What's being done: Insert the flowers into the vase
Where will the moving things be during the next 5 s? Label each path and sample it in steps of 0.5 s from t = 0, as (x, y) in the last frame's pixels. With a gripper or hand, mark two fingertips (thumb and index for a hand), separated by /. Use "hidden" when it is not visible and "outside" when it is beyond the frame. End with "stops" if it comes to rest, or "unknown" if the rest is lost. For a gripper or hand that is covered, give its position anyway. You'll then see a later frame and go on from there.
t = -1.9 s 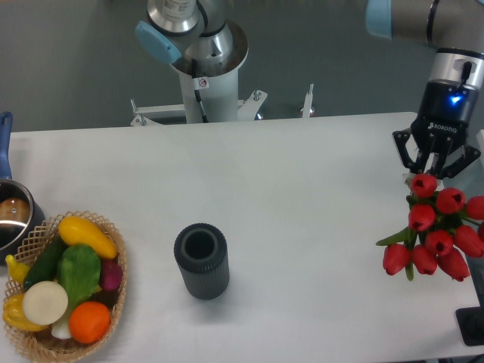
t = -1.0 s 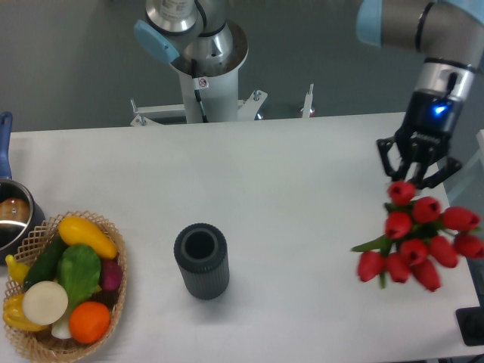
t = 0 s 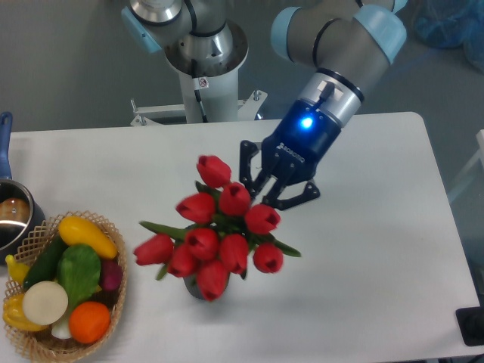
red tulip bouquet: (216, 231) (193, 203) (170, 176) (158, 162) (160, 165) (165, 180) (170, 194) (163, 201) (163, 206) (169, 213) (172, 219)
gripper: (246, 223)/(235, 215) (216, 208)/(206, 198) (197, 208)/(188, 198) (189, 201)/(180, 191) (191, 208)/(182, 198) (189, 210)/(182, 201) (196, 226)/(188, 217) (189, 230)/(181, 221) (188, 231)/(181, 221) (191, 234)/(184, 224) (191, 237)/(184, 227)

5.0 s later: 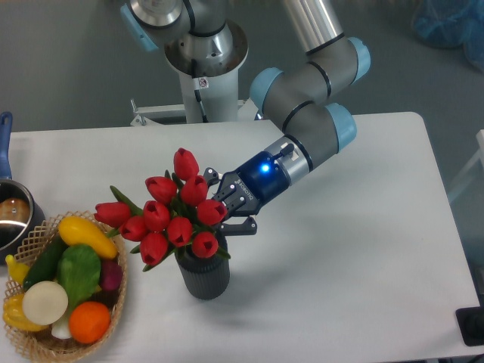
red tulip bouquet: (172, 219) (174, 224) (180, 228) (182, 233) (184, 237) (173, 246) (173, 253) (176, 243) (186, 235) (195, 227) (197, 224)
gripper: (191, 237)/(184, 227) (193, 241)/(186, 232) (199, 245)/(193, 236) (204, 250)/(197, 240) (205, 253)/(198, 243) (205, 252)/(198, 243) (205, 252)/(197, 241) (207, 254)/(196, 239) (216, 255)/(203, 239) (238, 257)/(215, 231) (255, 257)/(222, 222)

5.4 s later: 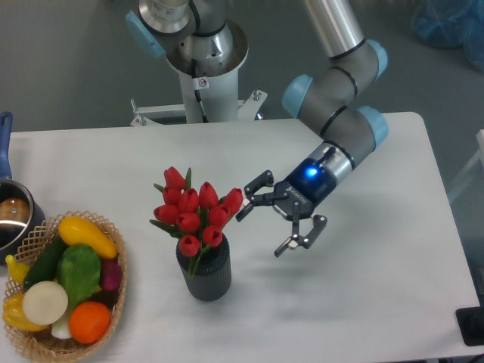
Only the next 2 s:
red tulip bouquet: (197, 223) (197, 223) (195, 222) (171, 216) (176, 241)
dark ribbed vase: (204, 263) (204, 263) (202, 262) (184, 252) (191, 277)
human hand: outside outside (169, 302)/(230, 265) (163, 273)/(217, 248) (172, 298)/(219, 268)
gripper: (273, 254)/(238, 221) (343, 240)/(300, 214) (435, 185)/(383, 171) (453, 108)/(403, 102) (445, 56)/(403, 45)

